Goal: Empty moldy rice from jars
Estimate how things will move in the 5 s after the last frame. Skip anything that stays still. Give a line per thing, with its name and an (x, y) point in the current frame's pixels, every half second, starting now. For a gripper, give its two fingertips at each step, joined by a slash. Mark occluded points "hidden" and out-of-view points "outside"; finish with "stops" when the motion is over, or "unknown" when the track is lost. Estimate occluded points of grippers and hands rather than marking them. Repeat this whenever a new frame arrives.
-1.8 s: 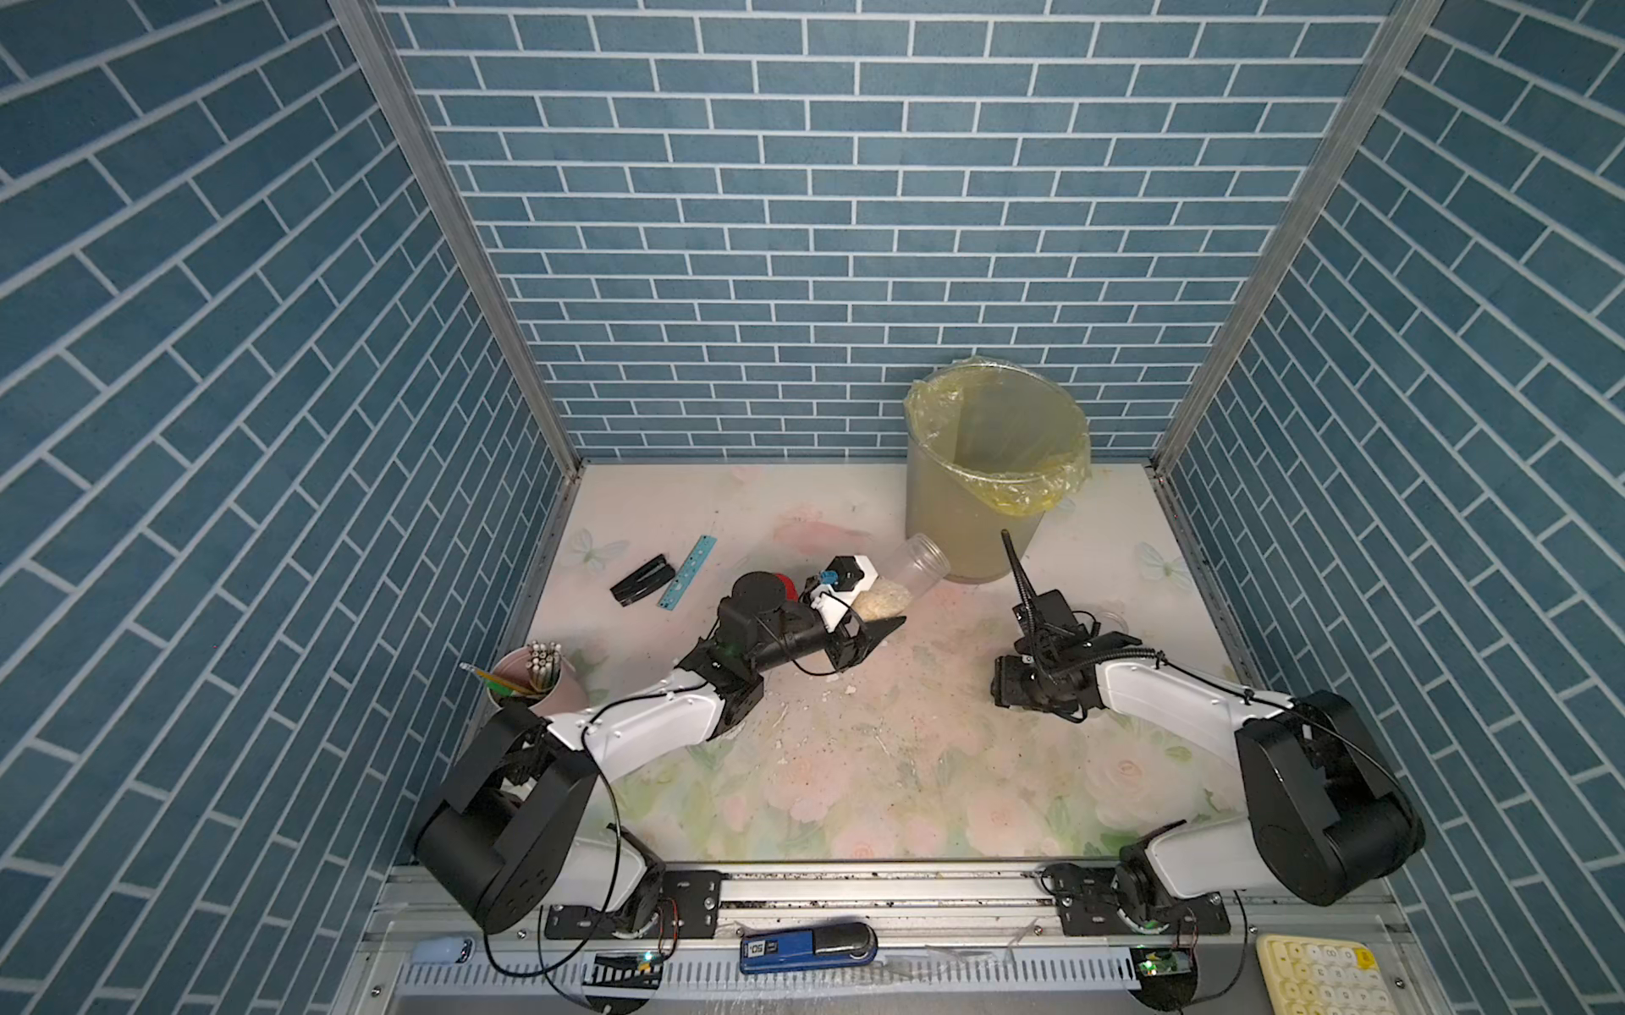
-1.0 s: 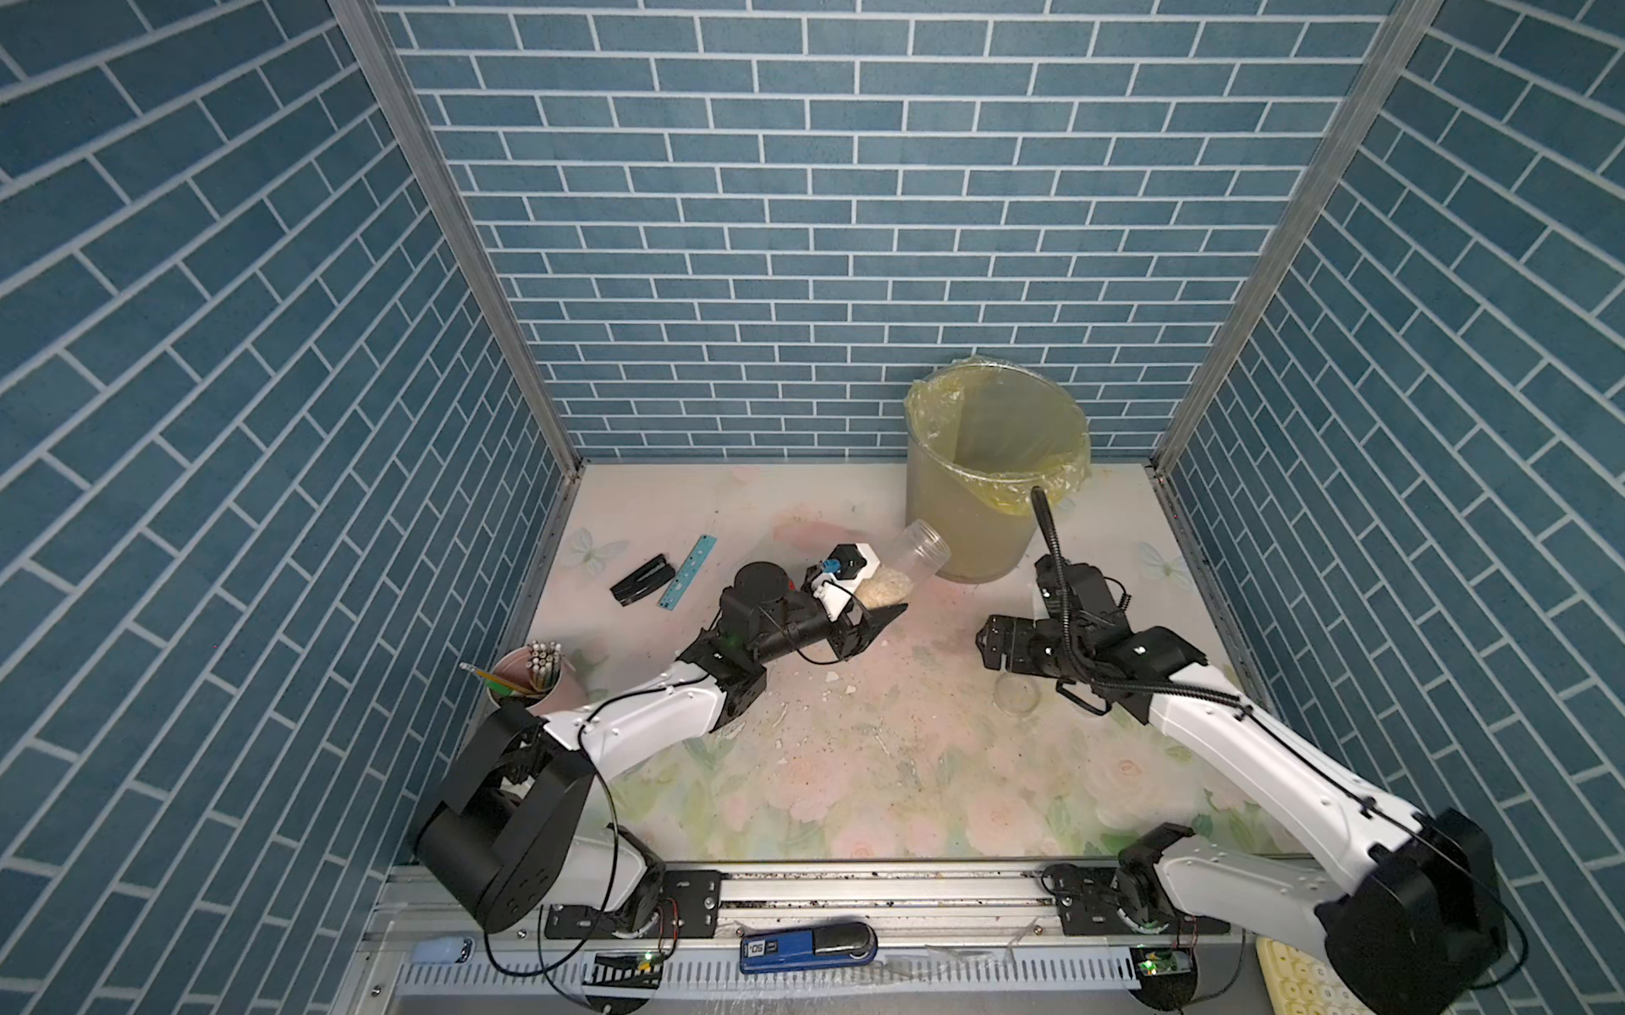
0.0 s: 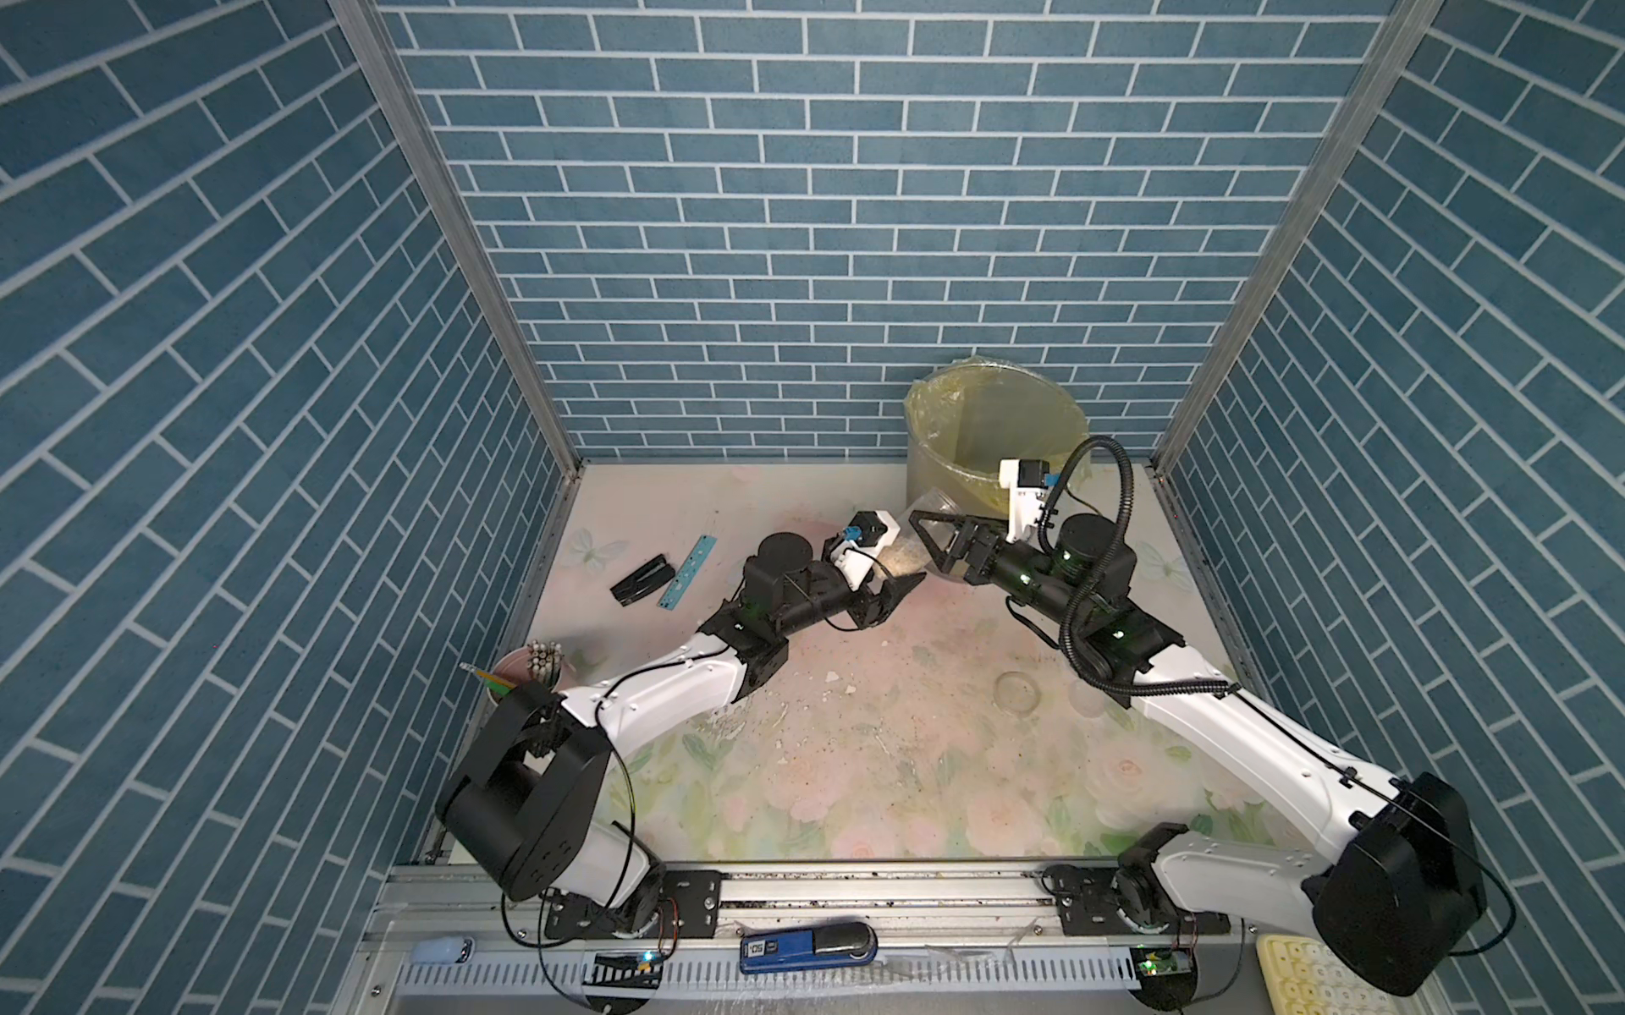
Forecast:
clear open jar: (919, 533) (919, 533) (927, 495) (934, 457) (950, 430) (961, 411) (972, 393) (966, 396) (959, 401) stops
robot's left gripper: (897, 541)/(924, 575) (898, 541)/(925, 575) (892, 532)/(928, 575) (884, 456)/(941, 500) (869, 431)/(932, 446) (897, 439)/(947, 433) (920, 409)/(956, 389) stops
robot's right gripper: (913, 516)/(946, 519) (903, 510)/(930, 517) (909, 505)/(928, 509) (937, 418)/(959, 430) (985, 364)/(1000, 388) (982, 373)/(986, 400) (1001, 366)/(997, 396) (999, 366)/(991, 397) (991, 370)/(982, 400) (981, 375)/(972, 405) (978, 378)/(969, 408)

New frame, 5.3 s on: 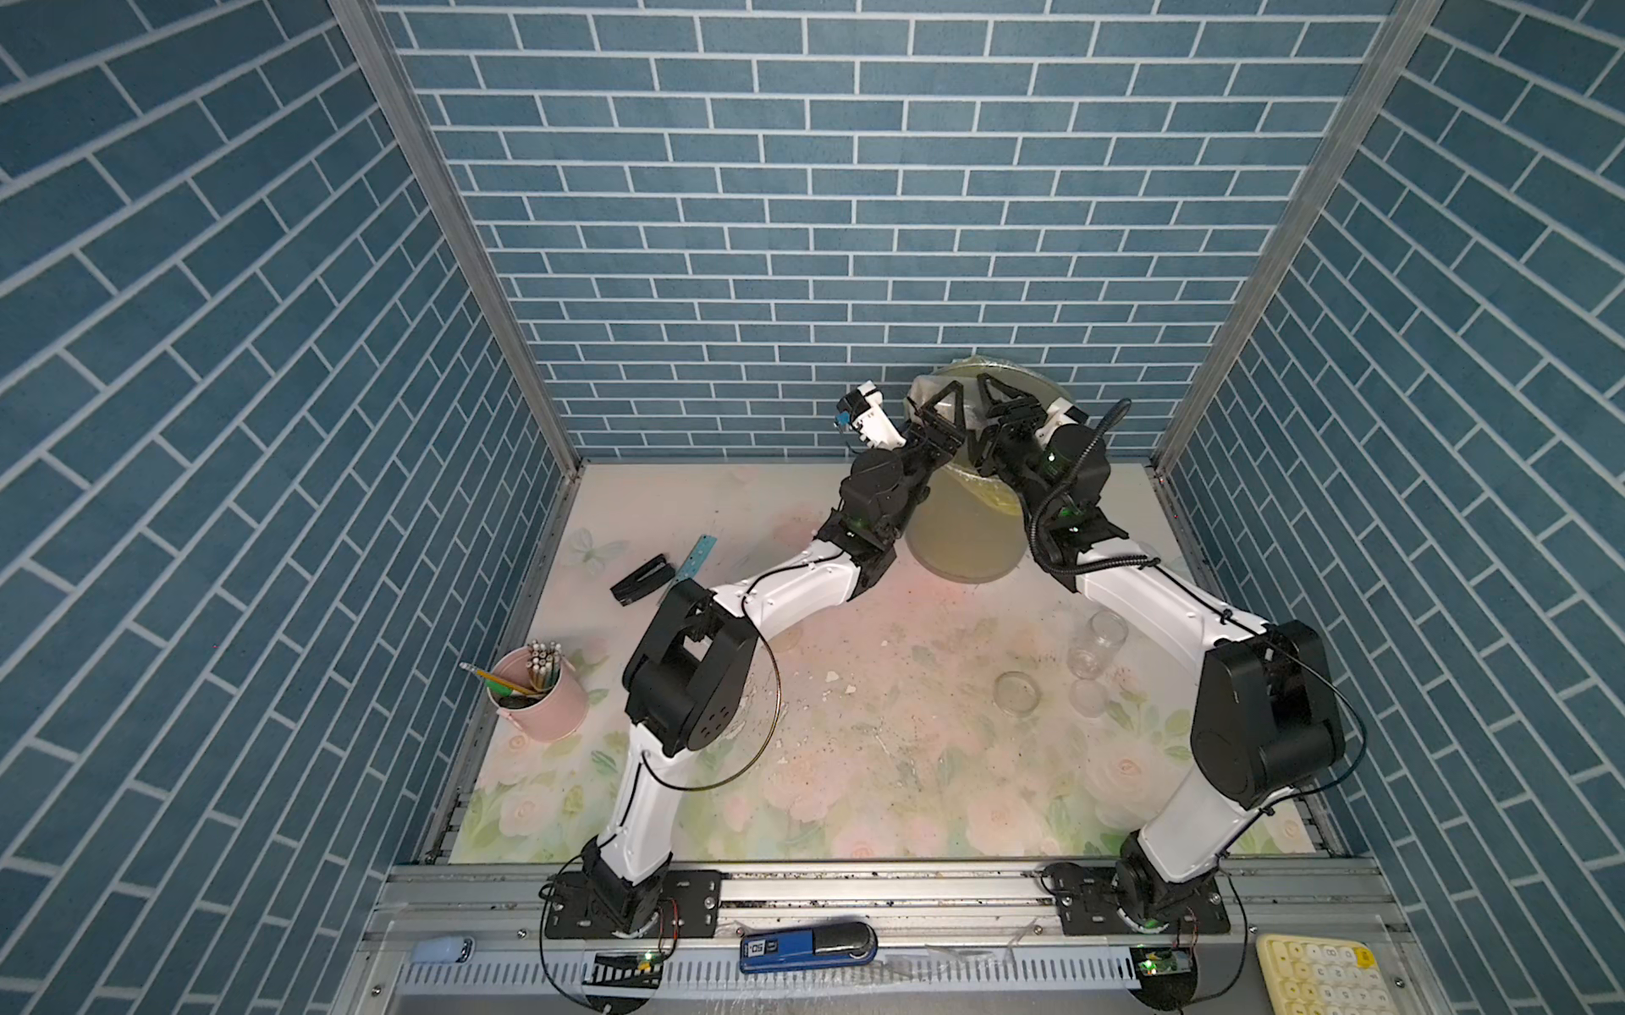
clear open jar: (955, 406) (957, 412) (959, 418) (971, 413) (989, 403) (997, 415) (998, 423) (998, 426) (978, 418) (954, 408) (929, 398)
robot's left gripper: (935, 404)/(958, 385) (942, 404)/(965, 385) (933, 412)/(960, 397) (930, 405)/(965, 393) (965, 377)/(1007, 376) (969, 410)/(1010, 423) (967, 403)/(1007, 423) (970, 417)/(1007, 440) (961, 404)/(1001, 424) (915, 355)/(963, 360) (889, 391)/(926, 384)
robot's right gripper: (978, 378)/(967, 408) (990, 377)/(977, 415) (1021, 384)/(1015, 438) (1037, 378)/(1041, 430) (1082, 414)/(1107, 451) (1063, 447)/(1100, 481) (1064, 422)/(1100, 457) (1056, 426)/(1091, 460) (1057, 425)/(1093, 460) (1043, 417)/(1067, 455) (1020, 407)/(1010, 452)

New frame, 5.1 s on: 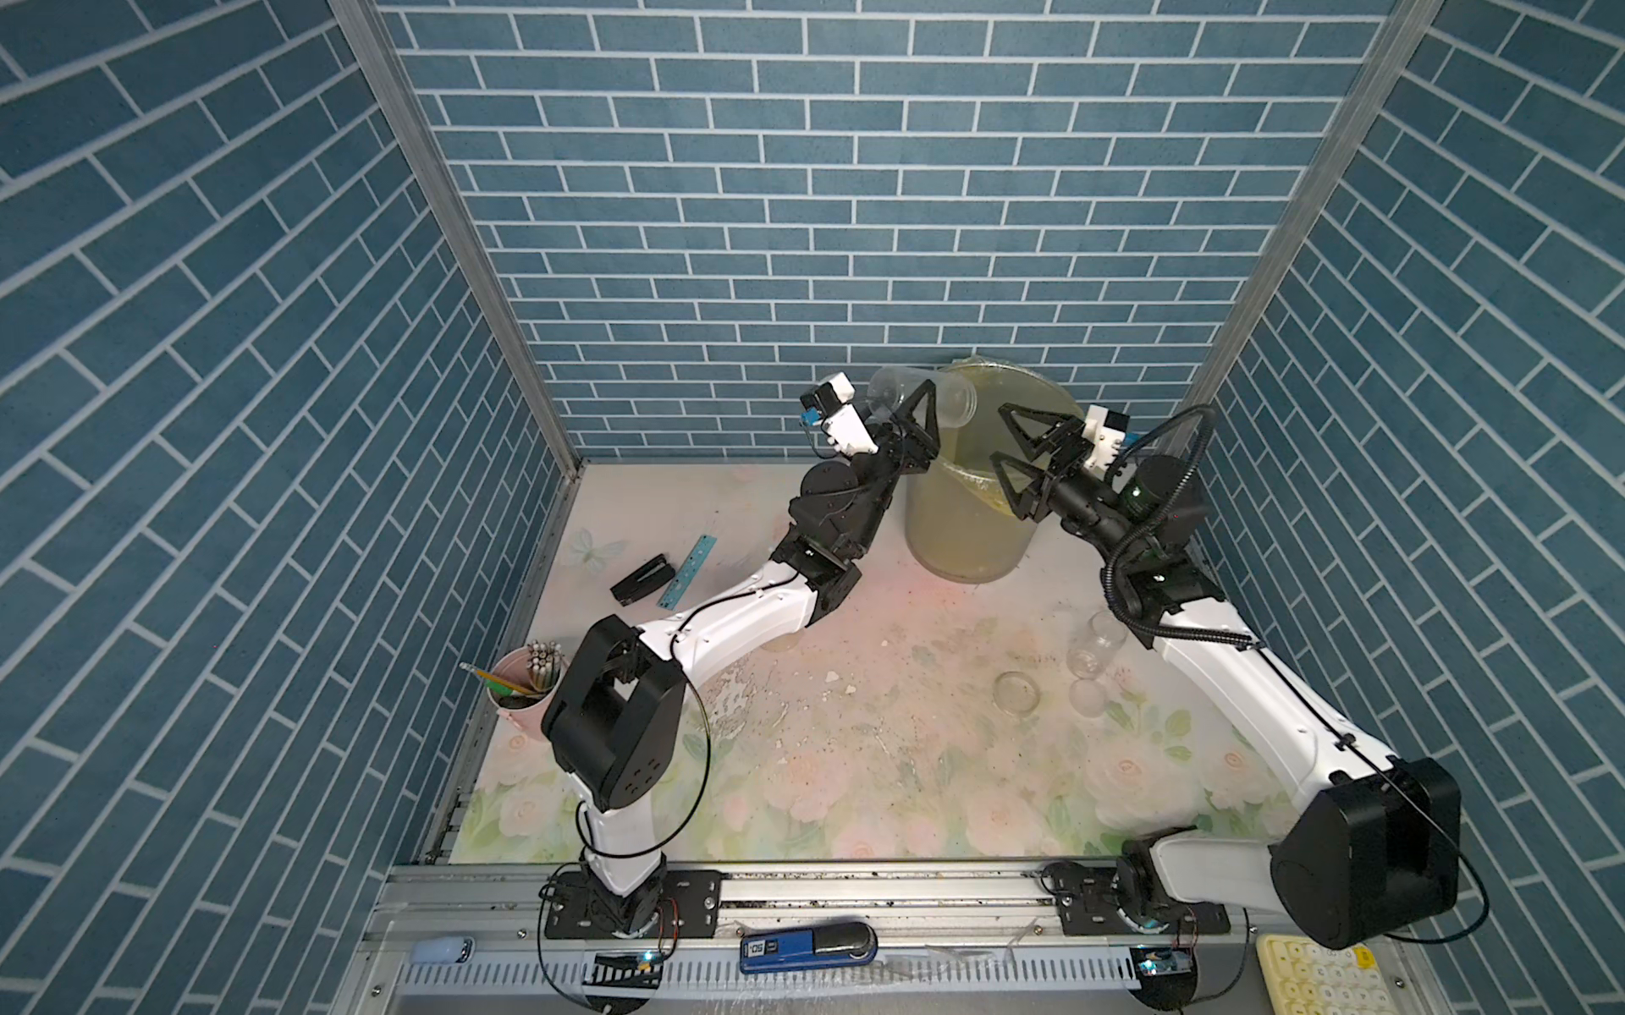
clear open jar: (924, 396) (919, 402) (918, 408) (919, 412) (919, 422) (927, 442) (949, 483) (979, 595) (988, 627) stops
robot's left gripper: (893, 391)/(930, 383) (891, 398)/(924, 390) (902, 409)/(934, 402) (901, 409)/(932, 402) (901, 416)/(941, 408) (887, 442)/(940, 437) (814, 508)/(878, 504) (767, 564)/(837, 564) (759, 584)/(829, 586) (755, 585)/(825, 586) (728, 582)/(800, 580)
robot's right gripper: (1002, 408)/(991, 454) (970, 400)/(954, 447) (947, 380)/(930, 425) (938, 371)/(924, 403) (937, 383)/(930, 414) (932, 391)/(937, 418) (947, 423)/(967, 442) (956, 582)/(989, 584) (969, 612)/(1005, 608) stops

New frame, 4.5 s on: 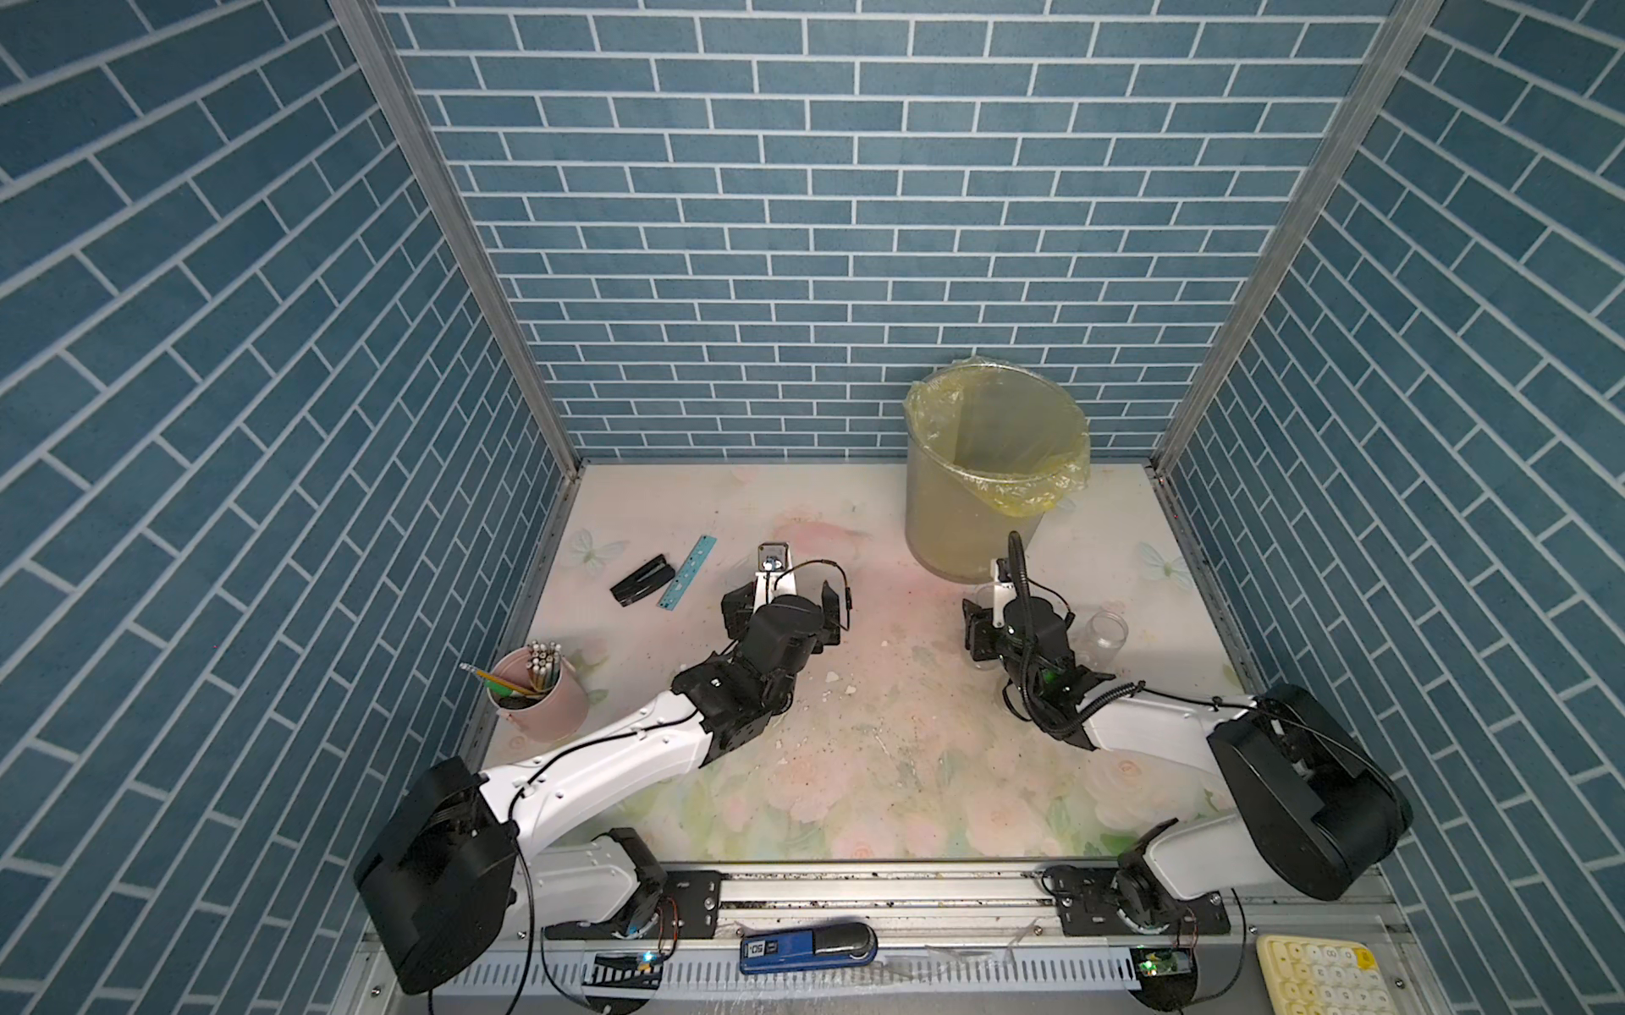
rice jar with red lid: hidden hidden hidden (774, 612) (774, 612) (774, 612) (774, 610) (774, 608) (774, 606) (779, 602) (809, 568)
robot's left gripper: (755, 585)/(825, 586) (728, 582)/(800, 580) (722, 593)/(793, 592) (714, 589)/(787, 588) (665, 603)/(743, 590) (627, 632)/(706, 613) (606, 649)/(686, 625) (610, 650)/(690, 628) (621, 653)/(700, 634) (622, 652)/(700, 632) (686, 632)/(760, 635)
robot's right gripper: (964, 603)/(1001, 599) (968, 607)/(1005, 603) (960, 612)/(1020, 605) (968, 577)/(1032, 571) (869, 596)/(929, 569) (790, 644)/(840, 609) (751, 634)/(800, 598) (748, 622)/(792, 591) (748, 614)/(794, 584) (746, 598)/(782, 575) (779, 580)/(816, 562)

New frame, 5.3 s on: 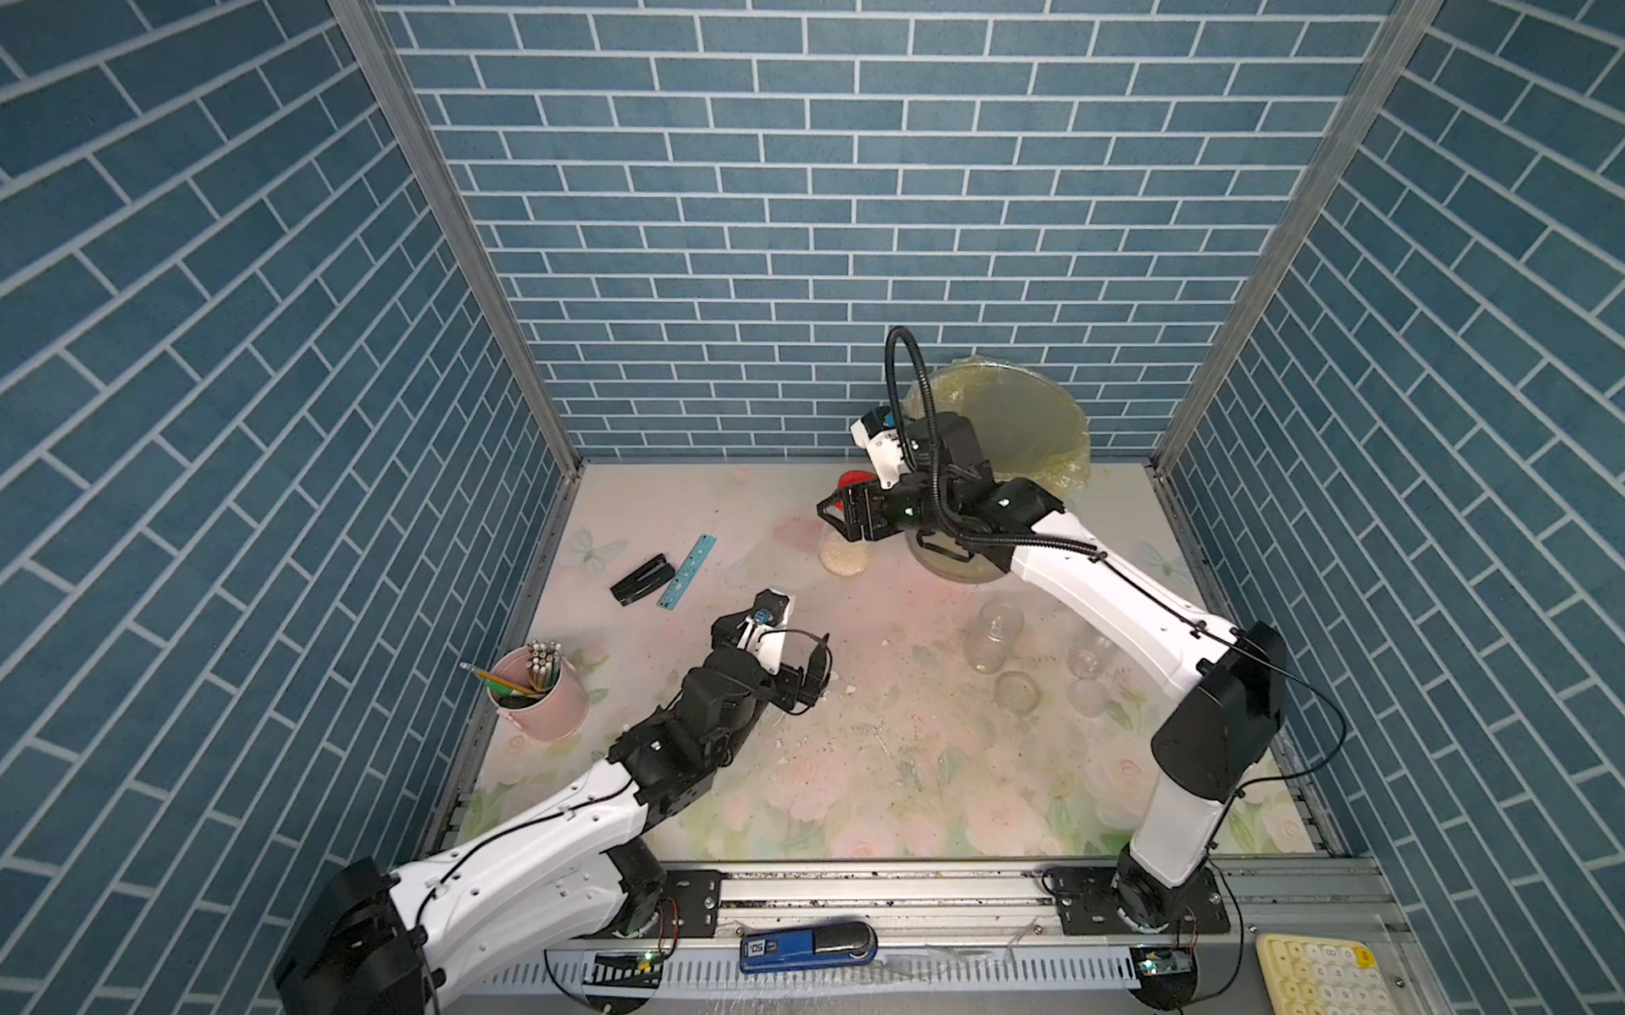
rice jar with red lid: (851, 523) (845, 571) (846, 564) (848, 566) (847, 569) (842, 583) (839, 594) (846, 593) (852, 588) (858, 585) (868, 584)
robot's left gripper: (761, 611)/(827, 638) (804, 582)/(866, 619) (808, 570)/(871, 604) (817, 569)/(871, 598) (823, 571)/(865, 595) (809, 583)/(849, 609) (806, 590)/(842, 621) (814, 581)/(848, 614) (820, 577)/(854, 610) (832, 573)/(866, 607) (843, 575)/(876, 609)
robot's right gripper: (817, 512)/(855, 500) (815, 556)/(850, 547) (813, 545)/(846, 540) (812, 547)/(845, 544) (814, 548)/(851, 545) (875, 484)/(917, 495) (888, 532)/(922, 563) (865, 553)/(904, 582) (867, 560)/(897, 579) (869, 560)/(902, 579) (896, 579)/(913, 581)

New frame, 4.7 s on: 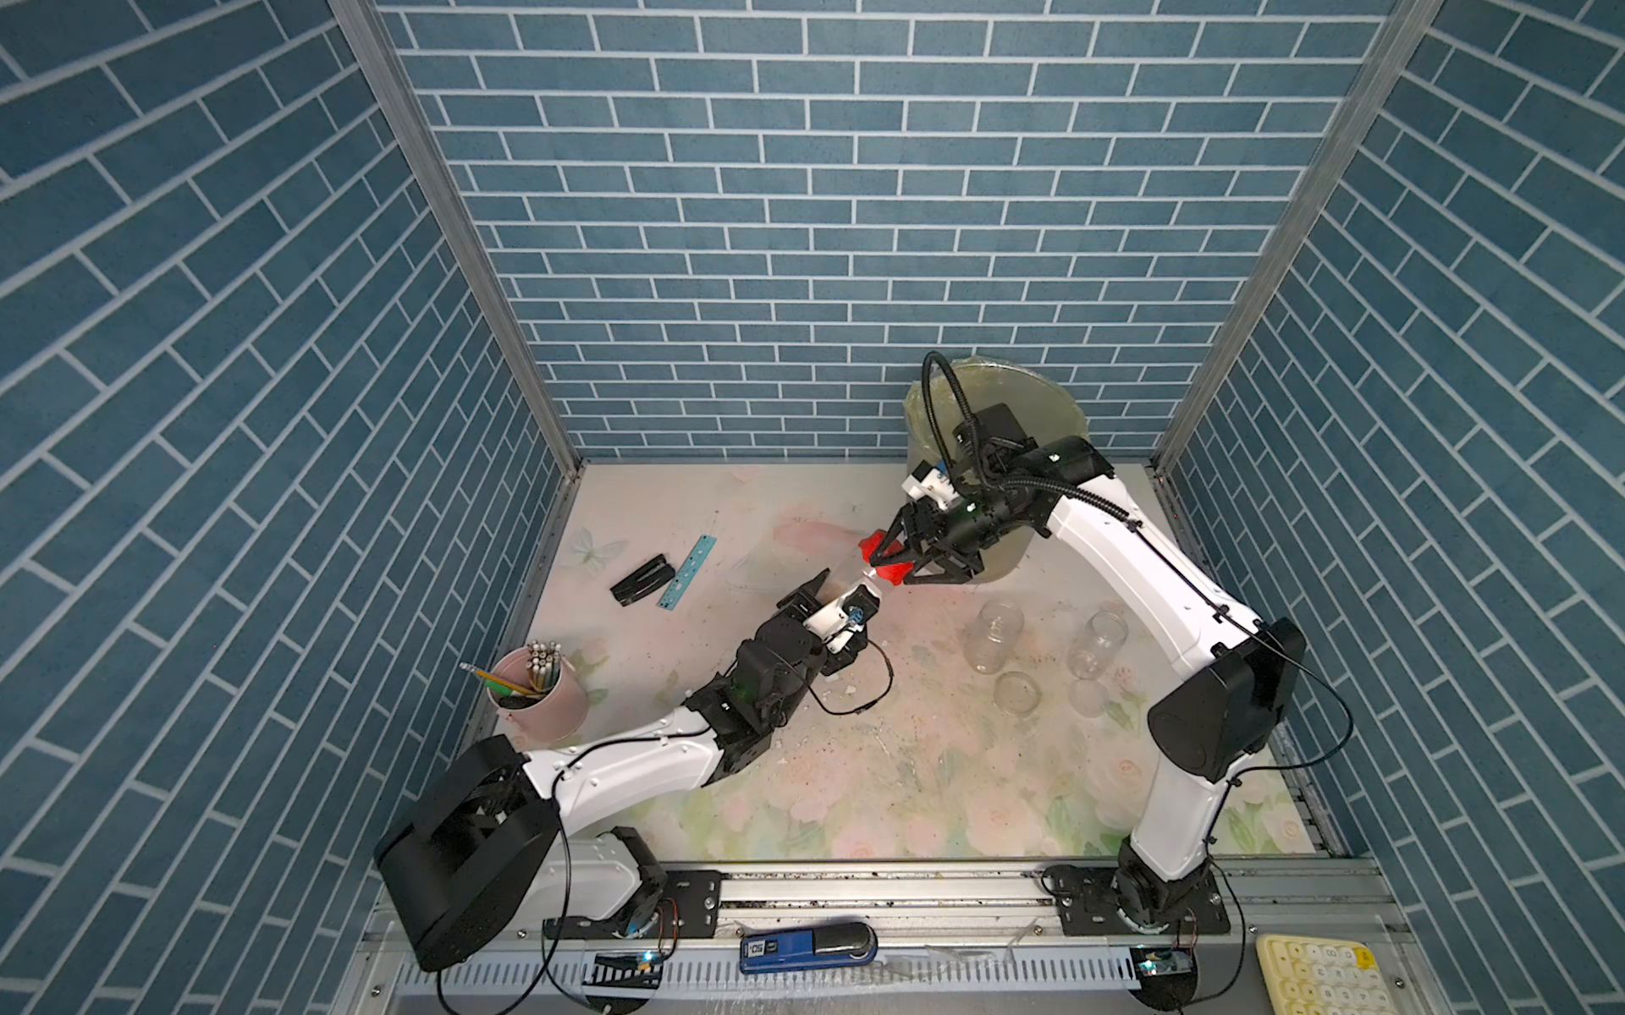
rice jar with red lid: (861, 584) (873, 584) (886, 584) (895, 584) (902, 584) (916, 577) (919, 552) (910, 535) (923, 580) (941, 613) (944, 614)
robot's left gripper: (832, 574)/(865, 607) (858, 572)/(891, 607) (870, 571)/(902, 609) (866, 569)/(897, 607) (871, 570)/(901, 608) (896, 576)/(920, 617) (893, 535)/(922, 574) (877, 520)/(910, 557) (905, 590)/(931, 633) stops
robot's right gripper: (871, 563)/(901, 580) (898, 572)/(924, 569) (887, 516)/(922, 530) (898, 541)/(937, 560) (905, 549)/(938, 564) (929, 572)/(946, 551) (948, 528)/(968, 492) (954, 444)/(988, 450) (952, 519)/(992, 546) (966, 570)/(1011, 596) (958, 571)/(999, 595)

